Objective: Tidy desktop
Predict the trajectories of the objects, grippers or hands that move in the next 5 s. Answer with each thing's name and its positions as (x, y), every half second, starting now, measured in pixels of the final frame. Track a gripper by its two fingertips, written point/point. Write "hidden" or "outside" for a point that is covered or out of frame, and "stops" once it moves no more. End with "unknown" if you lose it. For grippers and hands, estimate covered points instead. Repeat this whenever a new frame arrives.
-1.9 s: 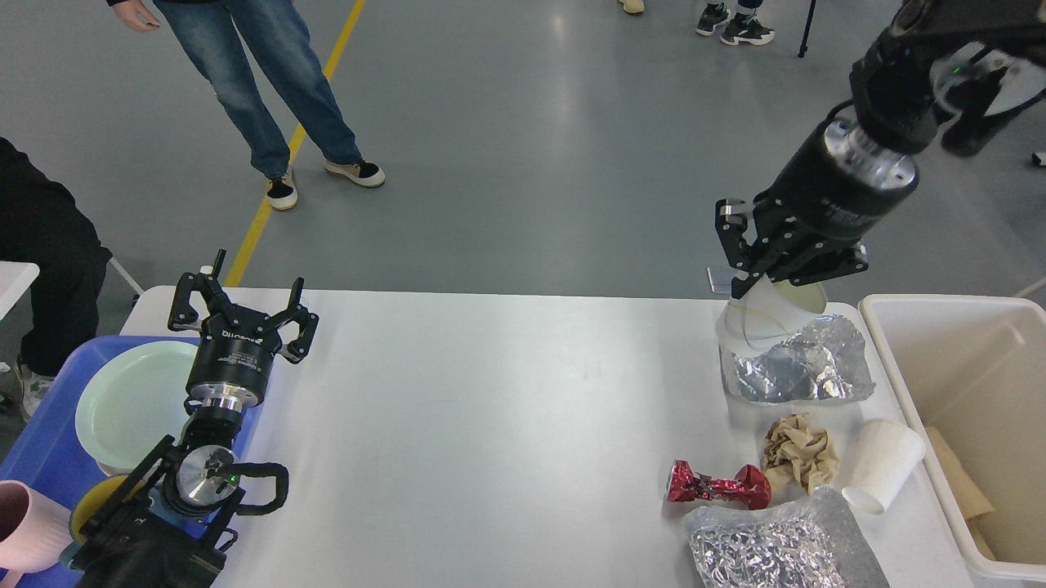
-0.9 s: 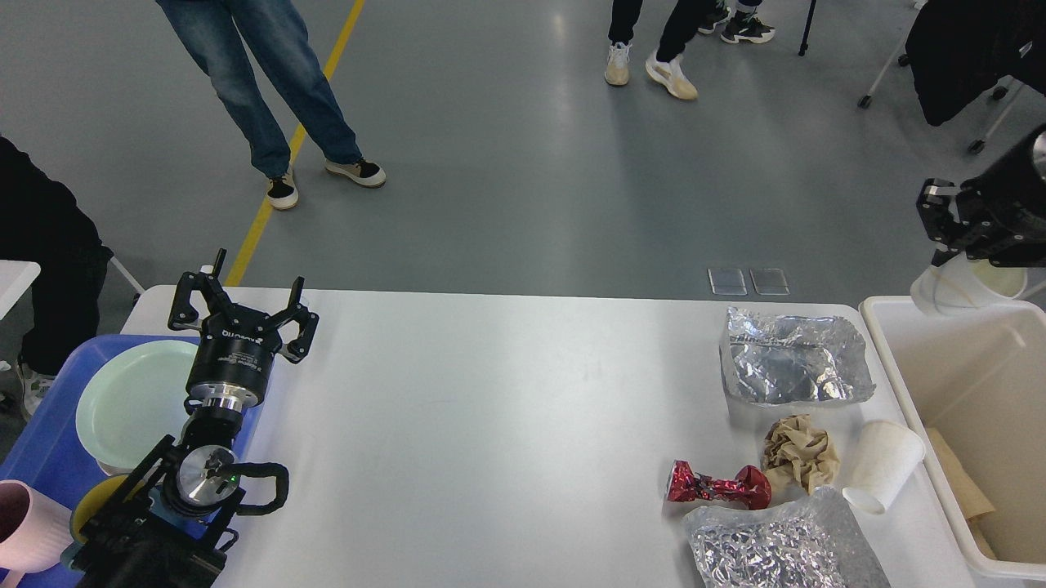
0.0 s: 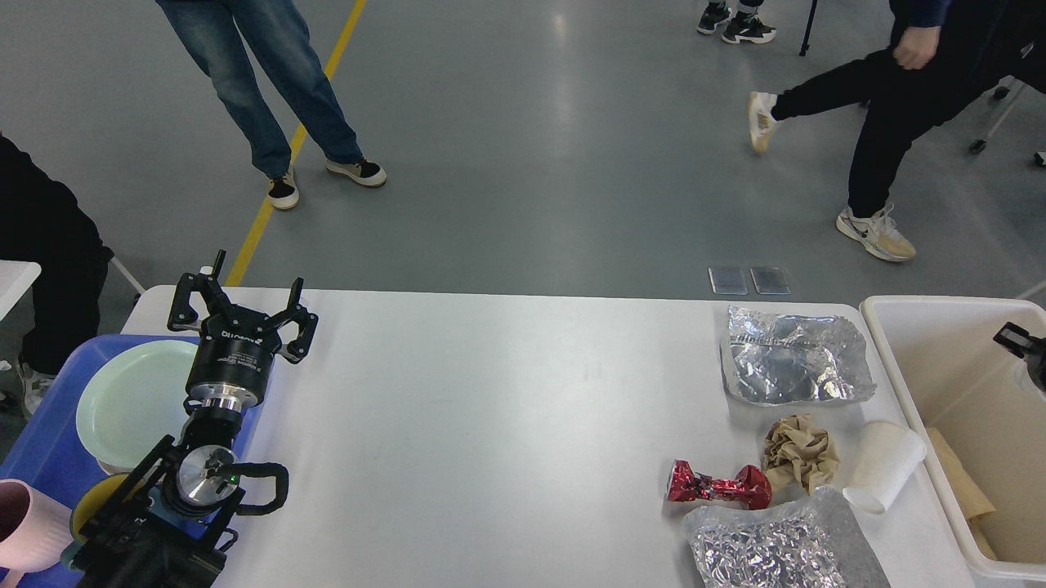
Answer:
robot's right gripper: (1036, 355)/(1036, 355) (1019, 421)/(1019, 421) (977, 452)/(1038, 487) (974, 444)/outside (997, 386)/outside (929, 345)/(1007, 379) (825, 303)/(913, 330) (784, 336)/(883, 343) (834, 332)/(928, 349) (857, 407)/(936, 435) (853, 430)/(922, 466)

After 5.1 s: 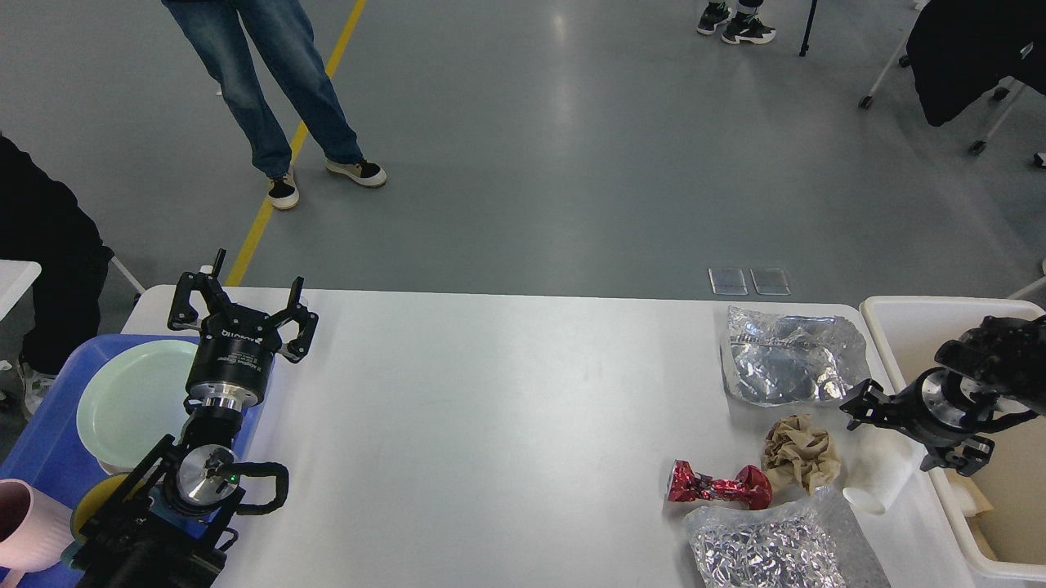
white paper cup: (883, 466) (883, 466) (891, 460) (902, 453) (913, 446) (920, 401) (922, 358) (954, 337) (1026, 359) (1041, 425) hidden
robot's right gripper: (860, 428)/(928, 464) (861, 443)/(927, 481) (859, 448)/(921, 483) (882, 469)/(882, 469) (916, 443)/(916, 443) (929, 375)/(929, 375) (920, 326)/(920, 326) (944, 320)/(944, 320) (1044, 333)/(1044, 333) outside (1029, 496)/(1029, 496)

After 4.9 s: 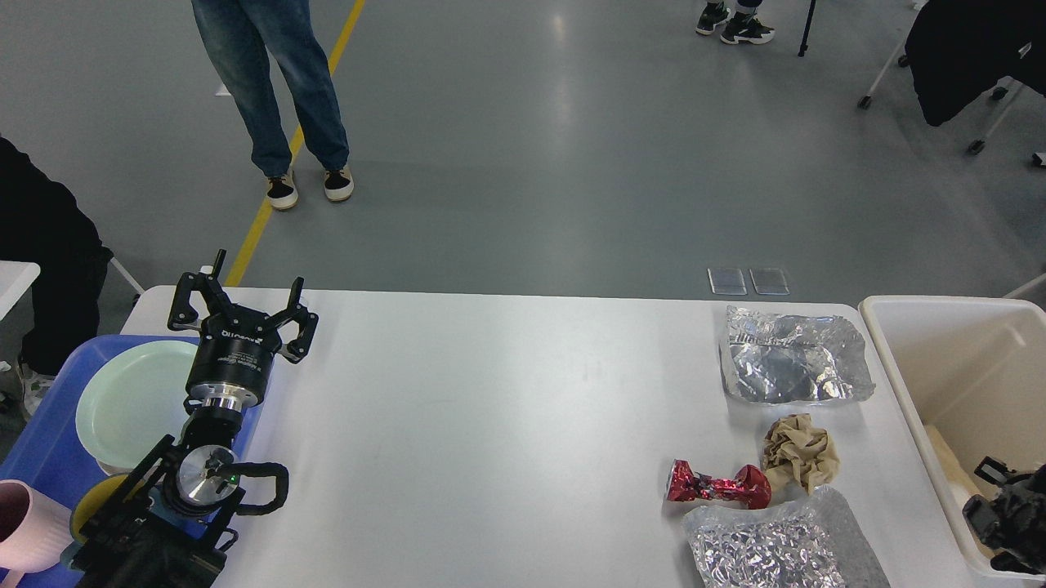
robot's right gripper: (1042, 495)/(1042, 495) (999, 455)/outside (993, 445)/outside (974, 413)/(1044, 458) (893, 350)/(975, 378) (787, 332)/(881, 337) (733, 363)/(827, 365) (784, 407)/(856, 408) (856, 534)/(923, 534) (824, 541)/(888, 544) (840, 550)/(855, 550)

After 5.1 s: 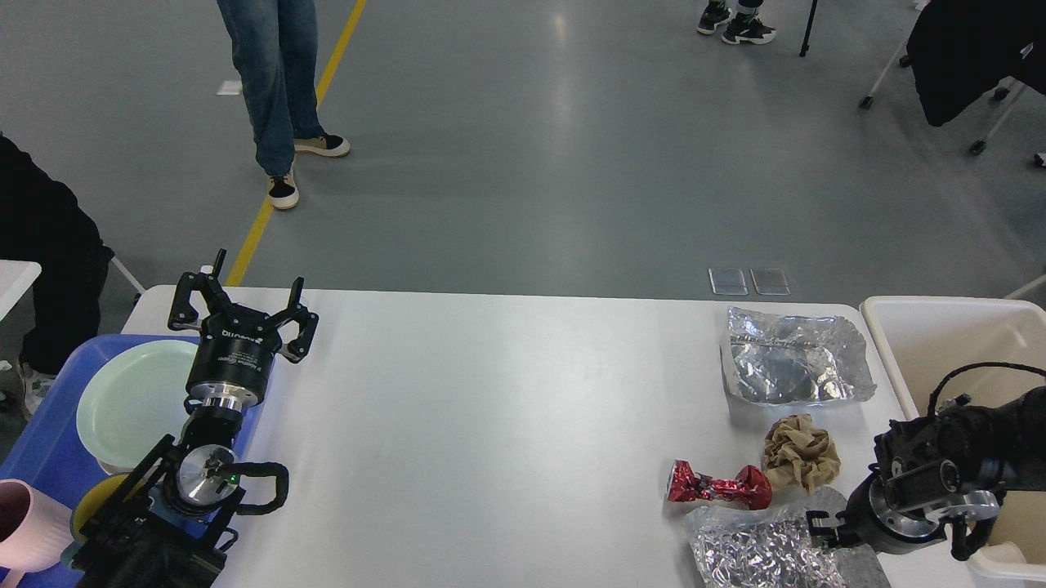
crinkled silver foil sheet: (784, 550) (782, 549) (778, 541) (766, 418) (758, 309) (878, 303) (1005, 301) (1002, 374) (996, 443) (978, 500) (977, 503)
crushed red can: (717, 485) (717, 473) (714, 489) (709, 505) (707, 528) stops
robot's right gripper: (849, 552)/(849, 552) (851, 572)/(851, 572) (862, 576)/(862, 576) (871, 512)/(871, 512) (866, 324)/(866, 324) (1017, 321)/(1017, 321) outside outside outside outside (1042, 409)/outside

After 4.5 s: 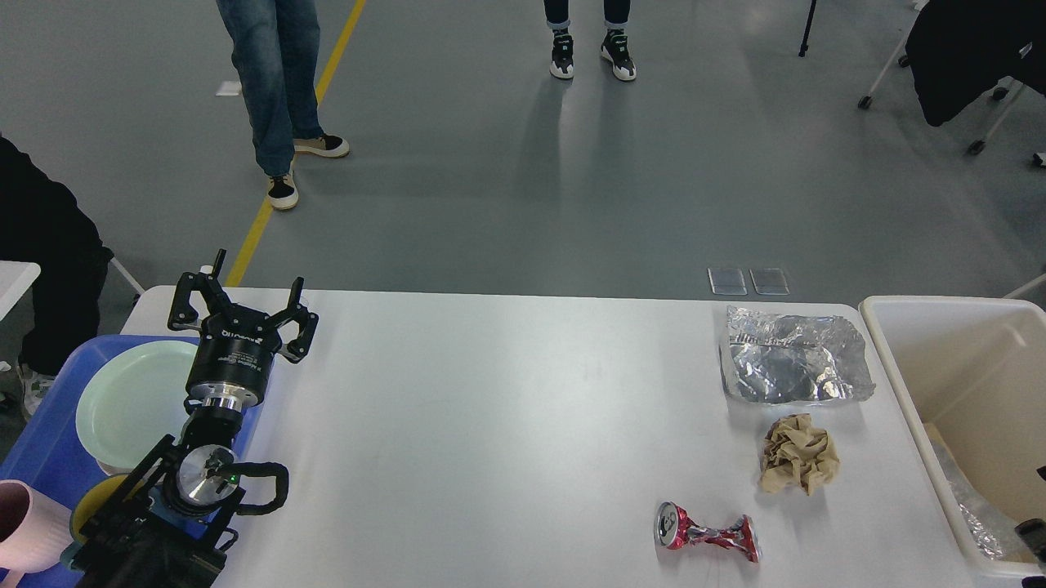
robot's right gripper: outside (1038, 406)/outside (941, 349)/(1023, 381) (787, 353)/(876, 350) (742, 403)/(838, 401) (728, 437)/(803, 456) (707, 494)/(764, 556) (687, 514)/(730, 581) (703, 524)/(725, 574) (712, 551)/(712, 551) (717, 544)/(717, 544)

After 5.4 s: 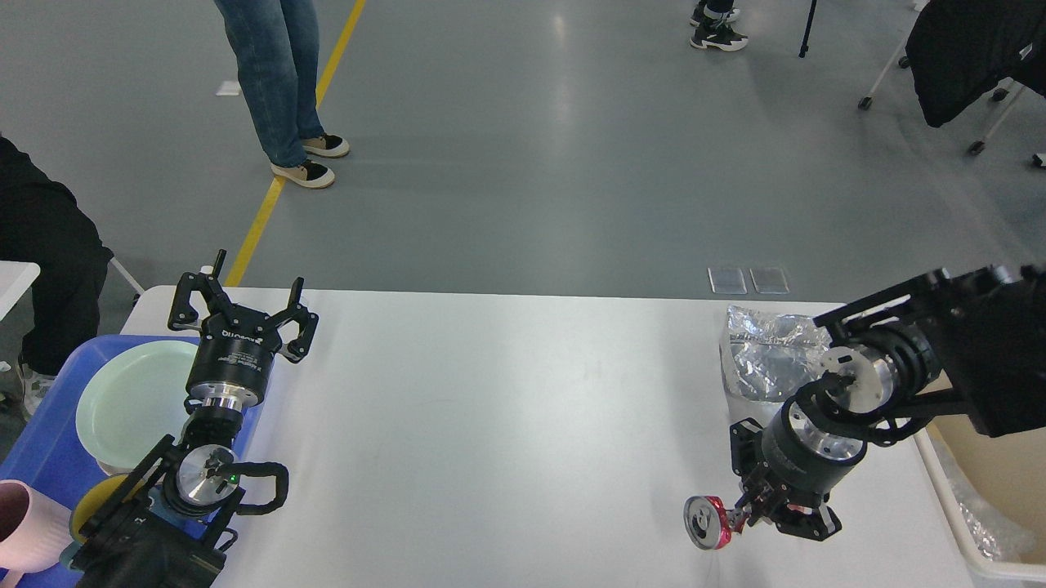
crushed red can: (729, 518) (792, 412) (849, 362) (1014, 359) (1006, 426) (994, 481) (1014, 475) (973, 469) hidden hidden hidden
robot's right gripper: (753, 505)/(753, 505) (795, 395)/(795, 395) (851, 337)/(851, 337) (1044, 339)/(1044, 339) (1037, 418)/(1037, 418) (1029, 472)/(1029, 472) (1033, 440)/outside (1026, 437)/outside (975, 347)/(1037, 394) (910, 267)/(985, 297) (787, 229)/(873, 243)

